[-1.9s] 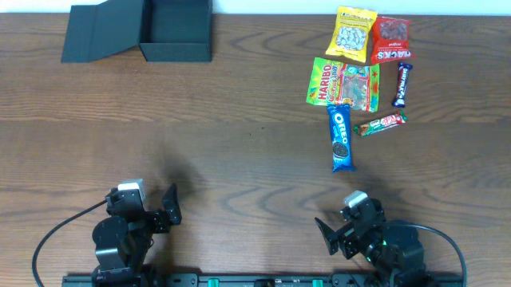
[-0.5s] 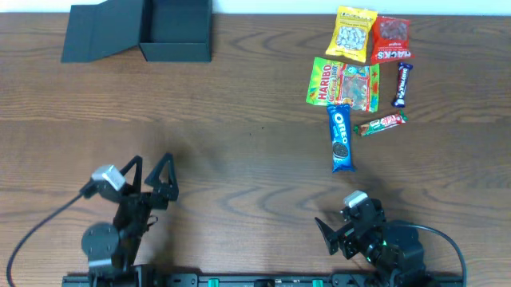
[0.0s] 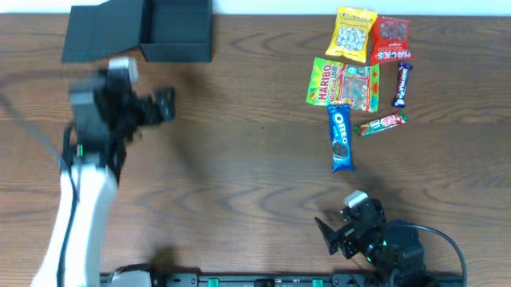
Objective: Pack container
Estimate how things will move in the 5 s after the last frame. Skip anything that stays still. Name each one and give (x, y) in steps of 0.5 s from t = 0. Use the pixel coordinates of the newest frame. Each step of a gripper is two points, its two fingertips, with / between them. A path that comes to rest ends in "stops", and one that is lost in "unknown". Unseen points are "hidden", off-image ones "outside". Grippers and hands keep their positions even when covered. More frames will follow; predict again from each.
black box with hinged lid: (140, 29) (140, 29) (142, 39) (156, 79) (156, 79) (156, 79) (157, 80) (167, 83) (221, 87) (256, 89) (259, 88)
left gripper: (172, 89)/(166, 96) (192, 33)/(182, 33) (198, 49)/(188, 49) (216, 88)/(204, 86) (221, 54)/(209, 53) (235, 57)/(218, 55) (248, 95)/(228, 92) (243, 105)/(232, 102) (253, 129)/(247, 123) (264, 136)/(256, 131) (274, 116)/(257, 121)

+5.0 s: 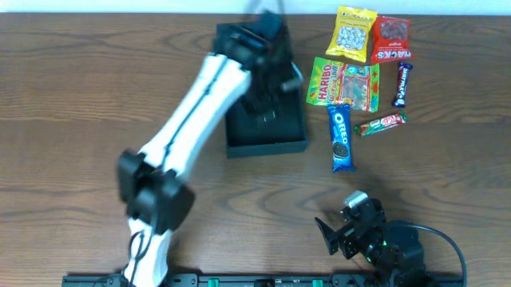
black box with hinged lid: (259, 88) (259, 88) (255, 89) (243, 89) (238, 88) stops
left gripper: (274, 116)/(257, 121) (249, 108)/(218, 114) (228, 104)/(202, 107) (214, 104)/(202, 104) (213, 95)/(191, 97) (209, 86)/(181, 88) (208, 103)/(195, 98) (212, 109)/(198, 103) (212, 111)/(197, 105) (206, 109)/(192, 104) (204, 108)/(190, 104)
right gripper: (315, 218)/(331, 230) (315, 218)/(331, 230) (315, 218)/(331, 230) (315, 218)/(331, 230) (315, 218)/(331, 230) (315, 216)/(334, 222) (315, 205)/(349, 186) (322, 172)/(357, 159) (328, 137)/(363, 129) (333, 99)/(366, 97) (340, 81)/(363, 81)

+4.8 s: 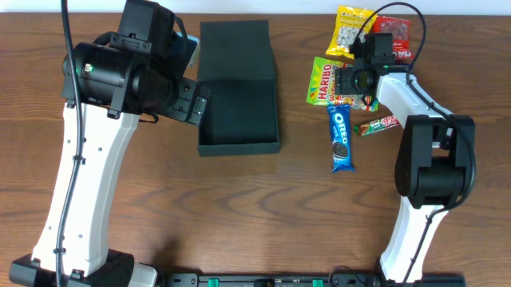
green Haribo bag: (343, 84) (343, 80) (342, 76) (333, 62) (331, 63) (332, 61) (333, 56) (320, 53) (282, 58) (247, 93) (243, 124)
right gripper: (339, 83)/(364, 83) (342, 77)/(361, 77) (345, 72)/(358, 72) (329, 58)/(348, 54) (313, 66)/(344, 60) (317, 74)/(340, 72) (322, 67)/(334, 65) (316, 60)/(326, 57) (298, 64)/(304, 60) (264, 83)/(270, 74) (247, 97)/(256, 85)

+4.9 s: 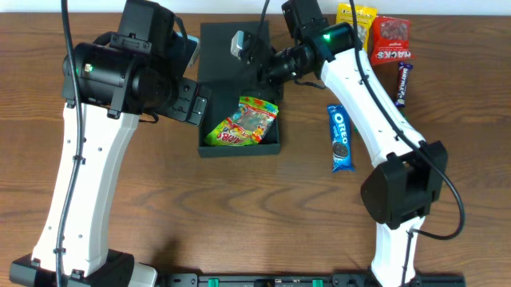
green Haribo bag: (244, 124) (242, 124) (240, 123) (236, 122) (231, 120) (228, 120) (225, 118) (223, 117) (227, 117) (229, 117) (235, 117)
right gripper: (246, 91)/(255, 78) (249, 113)/(259, 106) (252, 131)/(261, 127) (248, 128)/(256, 124) (244, 125)/(252, 122) (242, 121)/(249, 118) (236, 113)/(241, 109) (226, 112)/(231, 106) (231, 109)/(236, 103) (230, 113)/(237, 110) (231, 125)/(237, 122)

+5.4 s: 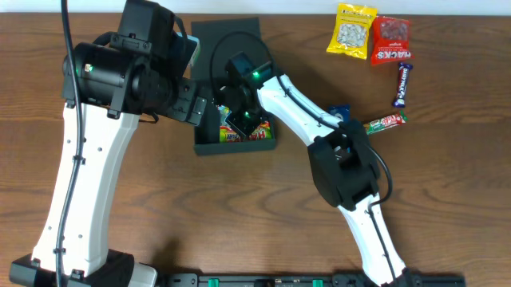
blue Oreo pack: (341, 137) (341, 137) (341, 137) (341, 137) (341, 137) (341, 137) (332, 114) (285, 89) (242, 88) (219, 104) (213, 113)
right gripper: (238, 134)/(244, 132) (234, 117)/(241, 114) (258, 99)/(270, 96) (298, 80)/(321, 77) (322, 82)/(352, 80) (322, 116)/(355, 116) (322, 91)/(343, 90) (279, 70)/(293, 67) (236, 71)/(250, 68) (212, 84)/(227, 83) (204, 86)/(224, 88)

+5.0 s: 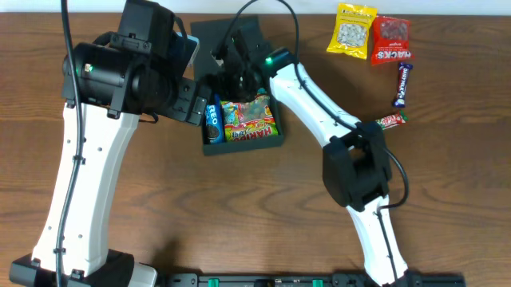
black box with hinged lid: (235, 85) (235, 85) (234, 87) (236, 93) (248, 90) (261, 86) stops
green Haribo bag: (249, 115) (249, 115) (250, 116) (254, 121) (262, 119) (270, 116) stops
blue Oreo pack: (213, 113) (213, 114) (214, 117) (220, 126) (227, 119) (235, 113) stops
left gripper: (204, 108)/(190, 104) (204, 108)/(190, 104) (204, 108)/(190, 104) (204, 108)/(190, 104) (204, 108)/(190, 104) (204, 108)/(190, 104) (207, 99)/(193, 95) (210, 90)/(196, 86) (219, 77)/(206, 73) (230, 64)/(218, 60) (230, 63)/(218, 59)
right gripper: (204, 86)/(224, 88) (244, 73)/(263, 73) (275, 85)/(293, 82) (276, 101)/(288, 97) (284, 102)/(296, 100) (292, 103)/(304, 103) (338, 77)/(351, 76) (385, 52)/(398, 49) (404, 38)/(418, 36) (393, 32)/(409, 30) (342, 24)/(367, 22)

